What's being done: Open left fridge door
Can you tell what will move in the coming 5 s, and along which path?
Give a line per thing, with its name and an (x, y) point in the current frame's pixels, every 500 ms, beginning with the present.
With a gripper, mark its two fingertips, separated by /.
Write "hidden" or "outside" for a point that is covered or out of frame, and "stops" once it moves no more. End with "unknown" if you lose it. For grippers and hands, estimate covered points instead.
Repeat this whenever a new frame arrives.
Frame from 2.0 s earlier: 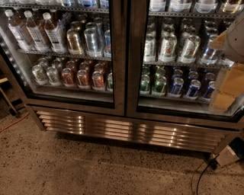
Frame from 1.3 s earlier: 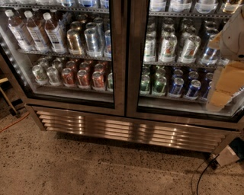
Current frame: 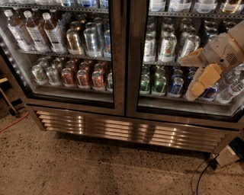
robot gripper: (180, 62)/(188, 99) (180, 63)/(191, 99) (171, 67)/(189, 99) (164, 72)/(184, 100) (171, 78)/(194, 116) (173, 84)/(204, 127) (166, 84)/(201, 120) (161, 83)/(197, 114) (162, 80)/(190, 112) (161, 76)/(174, 112) (159, 74)/(170, 112)

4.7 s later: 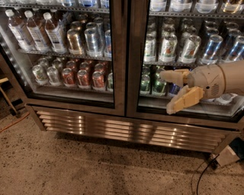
robot gripper: (161, 75)/(169, 112) (157, 74)/(170, 112) (154, 73)/(170, 111) (154, 72)/(167, 110) (155, 61)/(164, 105) (154, 53)/(162, 103) (147, 62)/(160, 106) (144, 69)/(161, 109) (143, 71)/(161, 109) (143, 71)/(156, 111) (144, 69)/(152, 114)

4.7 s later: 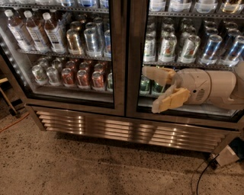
steel-framed glass fridge door: (65, 53) (65, 53) (65, 53) (65, 53) (65, 53) (65, 53) (65, 53) (77, 52) (70, 58) (67, 61) (63, 65)
robot gripper: (143, 70)/(154, 111) (144, 68)/(152, 115) (145, 65)/(149, 119) (145, 64)/(148, 122) (144, 59)/(146, 111) (144, 50)/(143, 100) (143, 45)/(138, 96) (143, 43)/(134, 96) stops

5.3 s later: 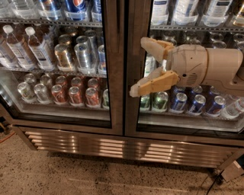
robot gripper: (142, 41)/(132, 94) (125, 44)/(113, 103) (118, 40)/(104, 99) (116, 33)/(100, 88) (114, 26)/(96, 78) (124, 29)/(104, 77) (129, 32)/(109, 78) (129, 33)/(107, 77) (124, 29)/(100, 70) (120, 28)/(99, 64) (117, 21)/(93, 57)

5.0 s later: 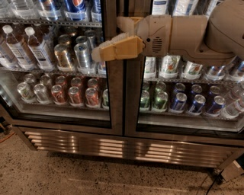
steel-framed glass fridge door: (63, 65) (71, 62) (73, 61) (72, 62) (69, 63) (63, 63) (58, 64) (57, 64) (57, 65) (57, 65) (64, 65)
robot gripper: (117, 21)/(93, 57) (127, 22)/(95, 56) (125, 24)/(97, 47) (117, 25)/(101, 35) (112, 26)/(101, 32) (107, 28)/(100, 32) (103, 29)/(99, 33) (102, 29)/(99, 33) (101, 30)/(96, 36) stops

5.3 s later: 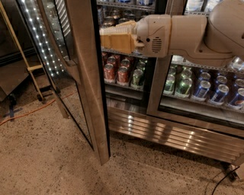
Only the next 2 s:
steel-framed glass fridge door: (71, 64) (42, 78) (28, 87) (25, 94) (21, 95)
robot gripper: (100, 32)/(95, 39) (99, 33)/(95, 39) (99, 33)/(95, 39) (100, 32)/(96, 37) (101, 30)/(98, 34)

